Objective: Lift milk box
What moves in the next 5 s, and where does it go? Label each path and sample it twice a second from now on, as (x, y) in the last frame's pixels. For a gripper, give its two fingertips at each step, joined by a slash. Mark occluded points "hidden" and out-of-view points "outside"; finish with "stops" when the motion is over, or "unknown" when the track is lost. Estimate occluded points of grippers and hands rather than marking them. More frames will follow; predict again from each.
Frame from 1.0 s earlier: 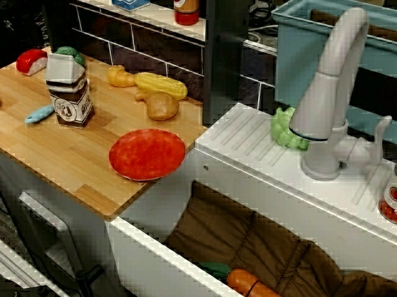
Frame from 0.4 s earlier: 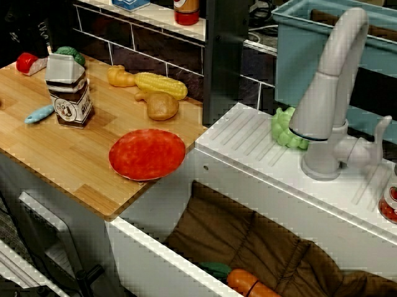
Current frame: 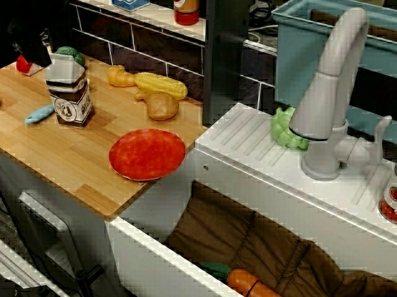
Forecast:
brown and white milk carton: (69, 92) (68, 94) (66, 97) (63, 87) (61, 69) (58, 51) hidden hidden hidden hidden hidden
black robot gripper: (45, 66)/(66, 48) (42, 79)/(63, 59) (40, 92)/(60, 70) (35, 86)/(55, 63) (30, 66)/(48, 45) (25, 47)/(42, 26) outside outside outside outside outside

